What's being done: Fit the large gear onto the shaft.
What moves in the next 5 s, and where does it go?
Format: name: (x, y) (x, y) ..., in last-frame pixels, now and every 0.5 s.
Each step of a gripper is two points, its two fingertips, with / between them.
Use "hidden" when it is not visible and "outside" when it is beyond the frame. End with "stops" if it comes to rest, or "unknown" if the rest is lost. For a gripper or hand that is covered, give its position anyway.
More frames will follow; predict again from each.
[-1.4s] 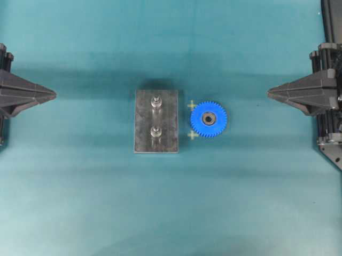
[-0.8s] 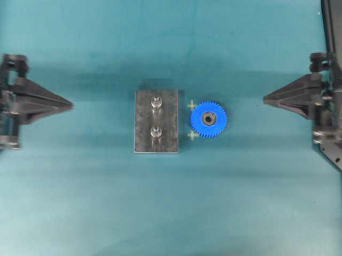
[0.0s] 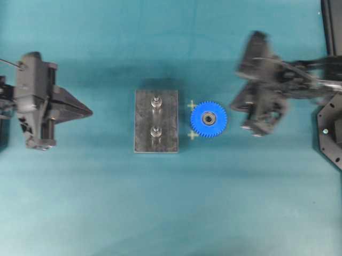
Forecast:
large blue gear: (208, 119) (208, 119) (208, 119) (208, 119) (208, 119) (208, 119) (192, 102) (165, 95) (159, 97) stops
robot's left gripper: (91, 112)/(91, 114) (99, 114)/(99, 116) stops
robot's right gripper: (236, 107)/(236, 107) (213, 126)/(224, 99) (207, 120)/(218, 94) (211, 121)/(222, 95) (210, 120)/(220, 98) (212, 116)/(218, 102) (199, 101)/(206, 87) (167, 90)/(174, 74) (160, 92)/(167, 77) stops

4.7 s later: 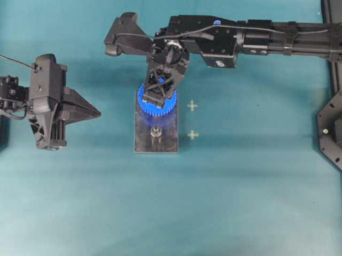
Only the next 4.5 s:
robot's right gripper: (159, 93)/(165, 77) (158, 92)/(165, 76) (156, 95)/(166, 72) (148, 103)/(158, 79) (145, 105)/(154, 82) (145, 109)/(154, 85) (144, 114)/(152, 90) (143, 109)/(152, 84) (147, 107)/(155, 82) unknown

